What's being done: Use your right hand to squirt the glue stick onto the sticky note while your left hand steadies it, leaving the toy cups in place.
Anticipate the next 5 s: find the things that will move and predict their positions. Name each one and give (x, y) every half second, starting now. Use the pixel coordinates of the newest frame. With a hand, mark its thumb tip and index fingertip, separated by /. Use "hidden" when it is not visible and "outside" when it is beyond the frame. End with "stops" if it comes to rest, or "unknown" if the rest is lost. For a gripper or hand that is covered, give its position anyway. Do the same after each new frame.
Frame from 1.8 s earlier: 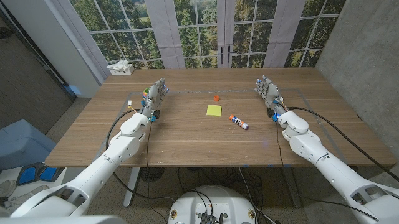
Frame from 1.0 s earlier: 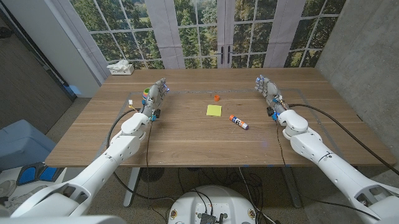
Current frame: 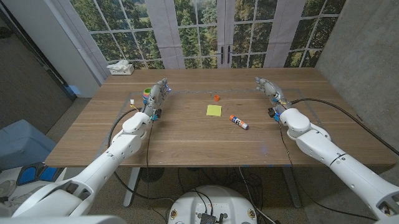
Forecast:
right robot hand: (257, 83)/(256, 78) (257, 87)/(255, 80) (258, 91)/(253, 83) (255, 91)/(251, 86) (251, 91)/(250, 88) (249, 93)/(250, 89) (246, 95)/(248, 90) (242, 98)/(244, 92) (238, 101)/(242, 94) (238, 104)/(241, 97) (236, 106)/(241, 99)

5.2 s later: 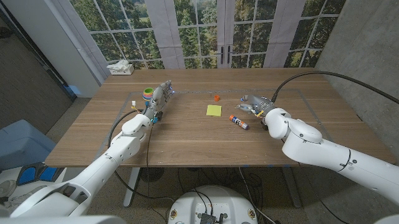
right robot hand: (236, 107)/(241, 100) (234, 110)/(239, 102) (232, 113)/(237, 106) (231, 115)/(236, 108) (230, 117)/(235, 111) (231, 119)/(235, 113) (233, 121)/(236, 115) stops

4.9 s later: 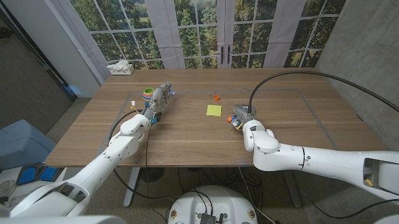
glue stick with orange base: (237, 121) (235, 116) (234, 111) (233, 109) (233, 106) (232, 103) (231, 102) (230, 100) (229, 99) (227, 98) (226, 96)
left robot hand: (165, 87)/(171, 82) (165, 87)/(171, 82) (166, 87)/(172, 82) (166, 87)/(172, 82) (166, 87)/(172, 82) (166, 87)/(172, 82) (167, 87)/(171, 82) (168, 86)/(172, 81) (170, 87)/(174, 81) (173, 87)/(176, 82) (176, 87)/(178, 83)
right robot hand: (233, 123)/(234, 117) (231, 118)/(233, 111) (232, 113)/(233, 106) (231, 110)/(233, 103) (230, 107)/(233, 100) (229, 104)/(233, 97) (228, 103)/(233, 96) (227, 102)/(232, 94) (226, 101)/(231, 93) stops

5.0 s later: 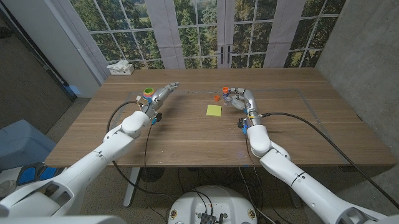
left robot hand: (176, 87)/(178, 83) (181, 91)/(183, 86) (187, 94)/(188, 89) (190, 100)/(191, 93) (193, 105)/(195, 97) (198, 108)/(198, 101) (204, 109)/(202, 103) (207, 111)/(205, 105) (210, 112)/(208, 107) (212, 114)/(210, 108) (214, 114)/(212, 109)

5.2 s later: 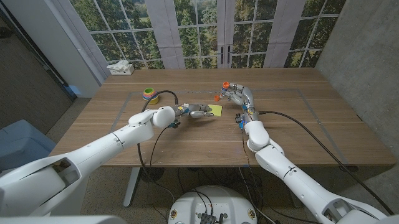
glue stick with orange base: (224, 91) (222, 93) (221, 97) (220, 99) (220, 99) (219, 100) (220, 100) (220, 100) (221, 101) (219, 102) (217, 103)
right robot hand: (223, 93)/(228, 86) (221, 95)/(226, 88) (220, 98)/(224, 91) (219, 100)/(223, 93) (219, 100)/(223, 93) (219, 100)/(223, 93) (219, 100)/(223, 93) (220, 101)/(223, 94) (220, 102)/(224, 95) (219, 102)/(223, 96) (217, 103)/(220, 97)

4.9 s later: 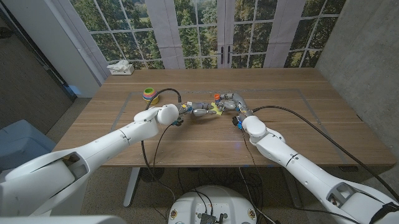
glue stick with orange base: (217, 103) (216, 103) (217, 101) (218, 99) (219, 97) (220, 97) (222, 96) (223, 95) (225, 94) (230, 94) (236, 97)
left robot hand: (216, 113)/(214, 108) (216, 113)/(213, 108) (216, 113)/(213, 107) (216, 113)/(213, 107) (216, 112)/(213, 106) (216, 110)/(212, 103) (215, 108)/(210, 99) (213, 103)/(209, 94) (211, 98)/(207, 89) (207, 93)/(204, 85) (203, 90)/(201, 82)
right robot hand: (217, 103)/(220, 97) (216, 103)/(219, 97) (217, 102)/(220, 95) (218, 100)/(221, 93) (219, 99)/(222, 91) (220, 98)/(224, 90) (221, 97)/(225, 89) (223, 96)/(227, 88) (224, 95)/(228, 87) (229, 96)/(232, 88) (234, 98)/(236, 90)

